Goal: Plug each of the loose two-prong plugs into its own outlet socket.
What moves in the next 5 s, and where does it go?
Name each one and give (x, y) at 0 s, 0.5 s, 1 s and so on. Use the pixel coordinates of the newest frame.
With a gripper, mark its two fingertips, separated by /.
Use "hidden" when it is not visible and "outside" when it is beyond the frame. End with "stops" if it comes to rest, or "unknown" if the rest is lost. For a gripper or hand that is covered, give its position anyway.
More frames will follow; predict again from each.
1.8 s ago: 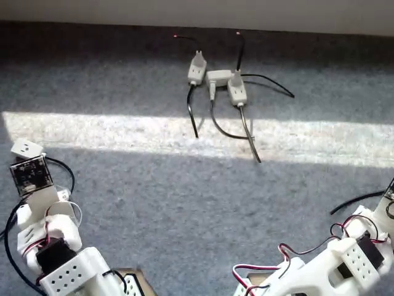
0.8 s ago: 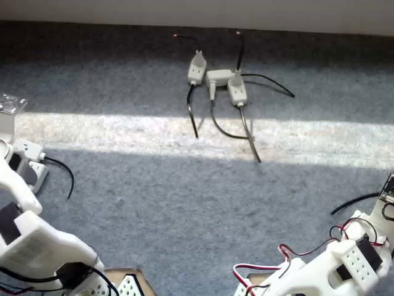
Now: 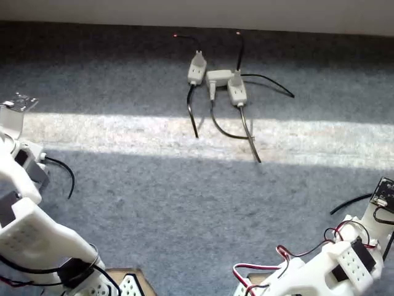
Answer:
white multi-outlet socket with black cord: (35, 176) (35, 176) (35, 176) (43, 172) (96, 148) (156, 149) (206, 174) (217, 176) (218, 176) (227, 192) (235, 207)
left gripper: (18, 176)/(44, 189) (20, 176)/(45, 188) (21, 175)/(44, 186) (34, 168)/(49, 180) (91, 143)/(104, 159) (153, 143)/(163, 161) (202, 168)/(210, 185) (217, 161)/(225, 177) (207, 151)/(217, 165) (213, 176)/(220, 190) (226, 187)/(232, 202)

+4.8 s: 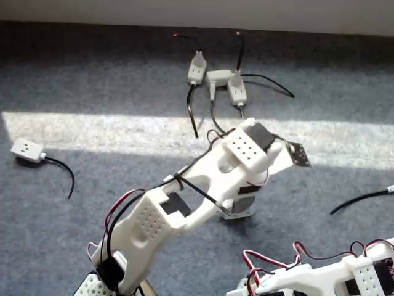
white multi-outlet socket with black cord: (236, 208) (234, 204) (231, 200) stops
left gripper: (233, 198)/(237, 213) (216, 170)/(224, 184) (199, 141)/(211, 155) (197, 150)/(210, 163) (202, 165)/(215, 178) (202, 170)/(215, 183) (202, 170)/(215, 183) (196, 167)/(209, 179) (180, 158)/(195, 168) (164, 151)/(181, 159) (151, 141)/(168, 148)

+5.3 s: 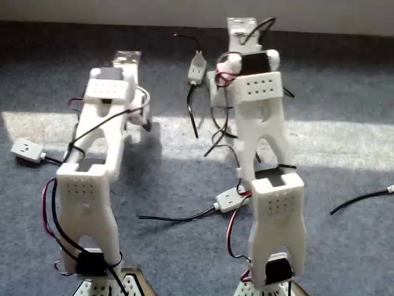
white two-prong plug with black cord: (229, 94) (159, 140) (118, 168) (118, 168) (118, 168) (119, 169) (119, 169) (119, 168) (117, 169) stops
left gripper: (130, 126)/(149, 132) (60, 132)/(79, 130) (35, 141)/(53, 135) (68, 153)/(87, 149) (88, 158)/(109, 156) (107, 164)/(131, 163) (112, 171)/(135, 166) (107, 176)/(130, 167) (106, 175)/(128, 167) (106, 174)/(126, 168) (105, 174)/(124, 168)
right gripper: (223, 88)/(237, 88) (152, 138)/(167, 133) (150, 132)/(168, 127) (226, 77)/(246, 76) (263, 74)/(282, 76) (301, 72)/(319, 75) (316, 71)/(333, 75) stops

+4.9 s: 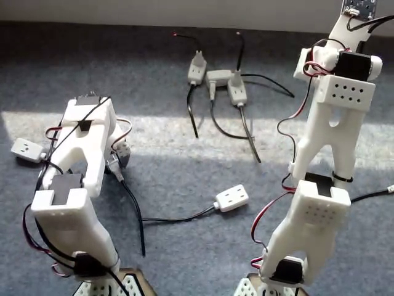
white two-prong plug with black cord: (115, 170) (114, 170) (114, 169) (116, 164) (137, 123) (166, 78) (177, 90) (179, 102) (175, 110) (186, 119) (189, 120)
left gripper: (105, 173)/(124, 168) (103, 175)/(124, 168) (102, 175)/(124, 168) (108, 165)/(124, 163) (130, 122)/(143, 123) (160, 75)/(173, 78) (171, 86)/(183, 92) (173, 97)/(187, 102) (169, 104)/(185, 109) (181, 115)/(198, 120) (184, 117)/(202, 122)
right gripper: (316, 70)/(333, 75) (316, 70)/(333, 75) (316, 70)/(333, 75) (316, 70)/(333, 75) (316, 70)/(333, 75) (316, 70)/(333, 75) (316, 70)/(333, 75) (316, 70)/(333, 75) (311, 70)/(329, 74) (284, 65)/(303, 66) (227, 87)/(247, 84)

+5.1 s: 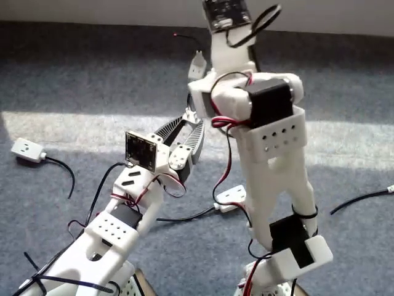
white two-prong plug with black cord: (189, 120) (188, 121) (188, 121) (191, 123) (191, 118) (191, 121) (195, 121) (198, 121) (195, 119) (189, 118) (187, 122)
left gripper: (184, 117)/(202, 121) (183, 117)/(201, 121) (182, 117)/(199, 121) (185, 118)/(201, 123) (186, 113)/(202, 118) (186, 117)/(202, 121) (189, 118)/(204, 123) (192, 119)/(207, 124) (190, 117)/(205, 122) (183, 115)/(198, 121) (188, 124)/(201, 132)
right gripper: (214, 93)/(234, 89) (203, 109)/(222, 103) (191, 125)/(211, 117) (199, 114)/(219, 107) (211, 112)/(228, 107) (216, 104)/(235, 98) (210, 109)/(228, 103) (204, 113)/(221, 107) (227, 106)/(245, 101) (279, 94)/(300, 94) (344, 127)/(361, 134)

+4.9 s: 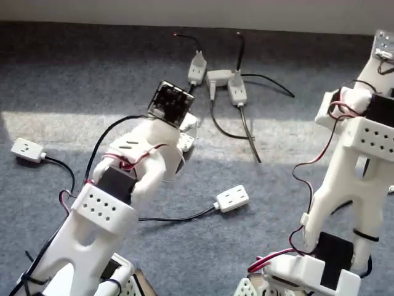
white two-prong plug with black cord: (187, 122) hidden hidden hidden (244, 189) (243, 191) (243, 193) (242, 191) (240, 190) (238, 188) (235, 187)
left gripper: (181, 119)/(195, 126) (215, 145)/(226, 155) (223, 158)/(233, 169) (231, 171)/(240, 182) (239, 184)/(247, 195) (239, 186)/(246, 198) (238, 188)/(246, 200) (238, 187)/(245, 198) (235, 185)/(243, 197) (233, 184)/(242, 195) (230, 183)/(240, 194)
right gripper: (337, 117)/(355, 123) (374, 167)/(387, 178) outside outside outside outside outside outside outside outside outside

